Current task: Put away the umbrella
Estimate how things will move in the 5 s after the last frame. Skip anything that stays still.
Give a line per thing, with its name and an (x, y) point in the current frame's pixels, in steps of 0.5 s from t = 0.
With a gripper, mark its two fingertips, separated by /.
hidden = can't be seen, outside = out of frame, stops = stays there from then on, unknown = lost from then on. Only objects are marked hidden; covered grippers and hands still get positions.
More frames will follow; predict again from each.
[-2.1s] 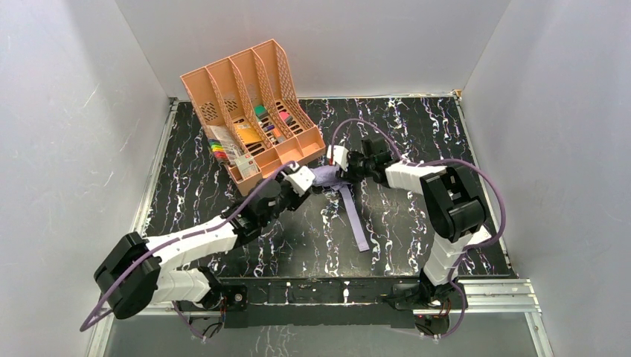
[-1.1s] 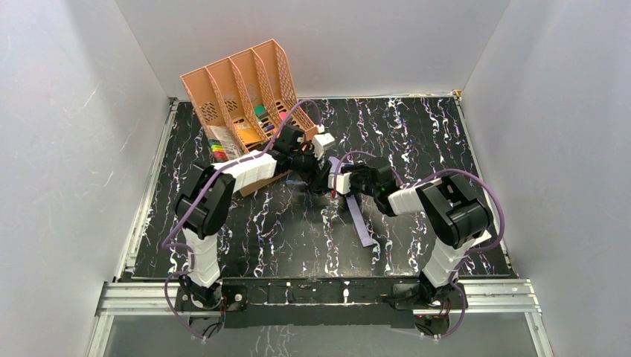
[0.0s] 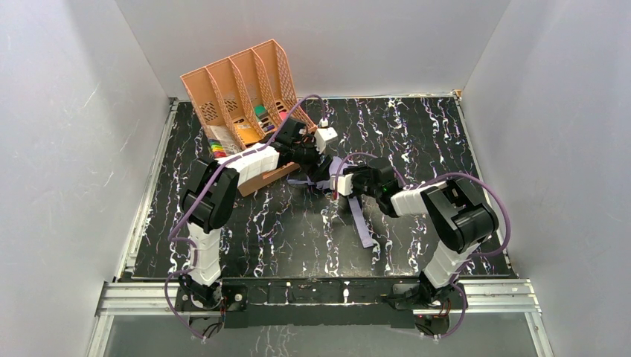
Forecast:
lavender folded umbrella: (326, 177) (325, 177) (326, 178) (328, 178) (330, 178) (331, 178) (331, 178) (331, 177) (330, 177) (328, 181) (331, 189)
robot's left gripper: (321, 163)/(330, 178) (323, 170)/(332, 185) (320, 182)/(324, 189) (322, 185)/(325, 190) (320, 183)/(324, 188) (320, 182)/(324, 187) (319, 182)/(324, 187) (319, 183)/(324, 187) (319, 182)/(323, 186) (316, 185)/(321, 188) (314, 191)/(318, 195)
robot's right gripper: (347, 179)/(348, 168) (345, 181)/(345, 170) (344, 181)/(344, 171) (345, 186)/(347, 171) (348, 180)/(362, 170) (366, 210)/(386, 209) (366, 220)/(384, 218) (370, 219)/(379, 218) (364, 218)/(364, 218) (339, 233)/(339, 233) (325, 239)/(325, 239)

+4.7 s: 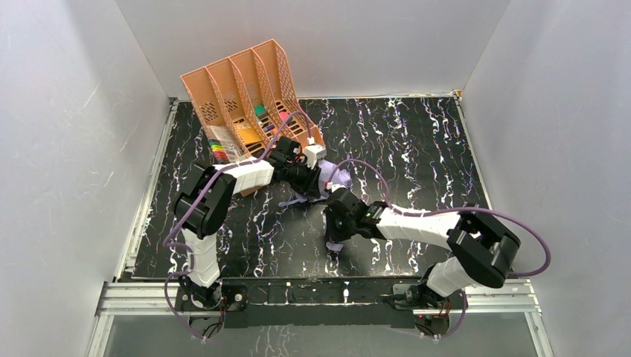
lavender folded umbrella: (327, 183) (333, 193) (337, 192) (339, 190) (340, 189) (340, 189) (340, 190) (340, 191) (338, 191) stops
robot's left gripper: (313, 191)/(318, 195) (319, 198)/(324, 203) (322, 190)/(327, 196) (322, 187)/(326, 194) (327, 185)/(329, 193) (328, 186)/(329, 193) (328, 187)/(329, 194) (328, 187)/(329, 194) (314, 186)/(320, 204) (292, 177)/(308, 194) (309, 170)/(322, 186)
robot's right gripper: (325, 239)/(325, 239) (344, 254)/(344, 254) (347, 256)/(356, 256) (368, 197)/(385, 198) (362, 160)/(376, 153) (350, 170)/(358, 154) (347, 187)/(352, 171) (348, 188)/(351, 179) stops

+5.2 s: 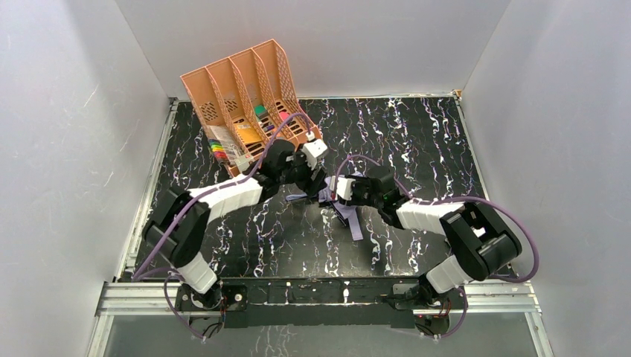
robot's left gripper: (315, 169)/(327, 184) (332, 179)/(339, 192) (334, 191)/(339, 202) (336, 197)/(338, 201) (332, 195)/(336, 201) (328, 193)/(332, 198) (325, 190)/(330, 196) stops
robot's right gripper: (347, 192)/(349, 182) (352, 196)/(354, 187) (352, 197)/(353, 188) (352, 198)/(354, 189) (351, 207)/(358, 188) (355, 197)/(371, 188) (358, 222)/(377, 217) (360, 217)/(376, 213) (360, 217)/(371, 214) (365, 214)/(365, 214) (346, 223)/(346, 223)

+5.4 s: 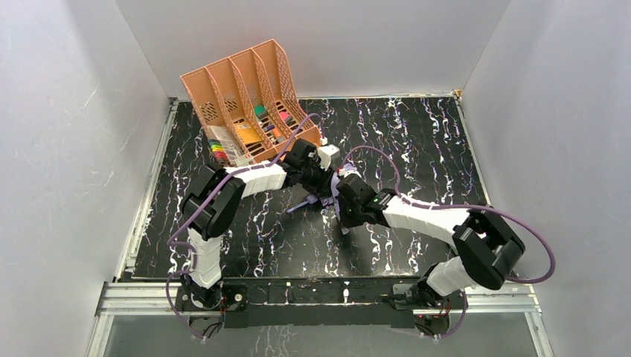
robot's left gripper: (323, 189)/(328, 193) (321, 192)/(326, 197) (320, 194)/(326, 200) (317, 188)/(322, 195) (320, 190)/(323, 198) (322, 193)/(323, 201) (322, 195)/(323, 202) (323, 195)/(323, 202) (319, 191)/(322, 204) (306, 195)/(317, 210) (286, 175)/(309, 189)
robot's right gripper: (342, 225)/(342, 225) (347, 232)/(347, 232) (346, 236)/(346, 236) (353, 239)/(363, 238) (371, 190)/(389, 188) (348, 172)/(360, 155) (334, 193)/(337, 174) (333, 199)/(335, 186) (333, 199)/(335, 189) (334, 201)/(336, 191) (338, 202)/(341, 193)

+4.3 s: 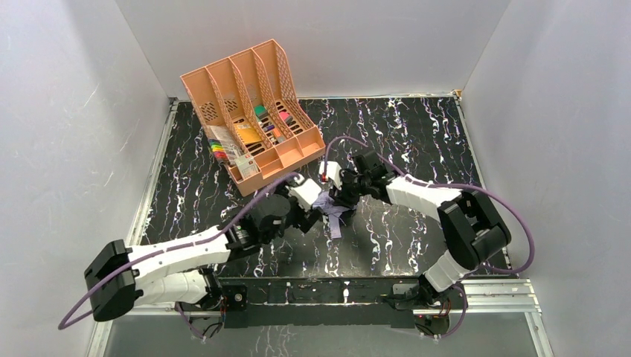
robot's left gripper: (296, 188)/(317, 207) (295, 170)/(316, 184) (320, 181)/(333, 196) (324, 187)/(333, 201) (327, 195)/(331, 203) (327, 202)/(330, 207) (321, 201)/(327, 206) (313, 202)/(320, 205) stops
robot's right gripper: (334, 202)/(336, 193) (341, 202)/(343, 192) (341, 201)/(344, 191) (341, 201)/(344, 191) (342, 201)/(344, 192) (345, 207)/(351, 190) (354, 198)/(370, 191) (349, 207)/(363, 211) (342, 202)/(353, 210) (341, 201)/(349, 208) (341, 197)/(347, 205)

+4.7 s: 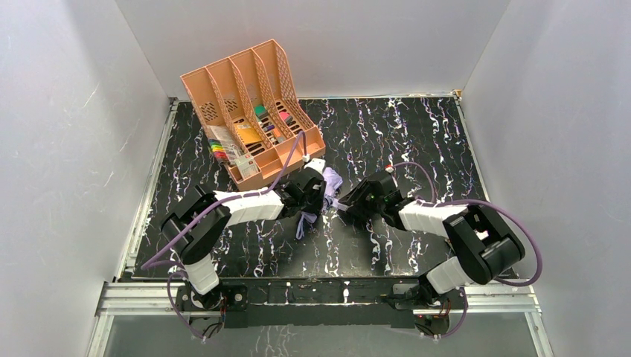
robot's right gripper: (341, 200)/(349, 208) (341, 197)/(347, 205) (339, 192)/(346, 199) (333, 195)/(339, 198) (329, 195)/(335, 195) (329, 197)/(334, 196) (329, 203)/(335, 202) (331, 196)/(336, 198) (337, 200)/(343, 203) (342, 204)/(342, 204) (342, 202)/(342, 202)

